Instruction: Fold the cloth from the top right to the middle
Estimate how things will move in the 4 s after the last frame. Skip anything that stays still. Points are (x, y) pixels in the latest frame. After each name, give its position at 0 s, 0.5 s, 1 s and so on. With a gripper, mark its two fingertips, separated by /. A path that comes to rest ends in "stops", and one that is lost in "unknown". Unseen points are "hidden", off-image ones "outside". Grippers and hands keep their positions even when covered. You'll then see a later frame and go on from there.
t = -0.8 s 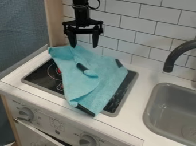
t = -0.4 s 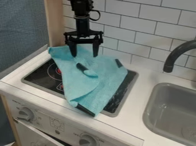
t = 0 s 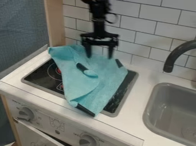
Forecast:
light blue cloth: (89, 77) (89, 77) (89, 77) (89, 77) (89, 77) (88, 77) (85, 79) (83, 82) (82, 84)
black robot gripper: (89, 58)/(110, 59) (97, 62)/(117, 65) (105, 67)/(124, 71) (115, 70)/(127, 74) (119, 71)/(126, 73) (119, 70)/(124, 71) (103, 67)/(109, 68) (84, 64)/(90, 65) (73, 73)/(79, 75)

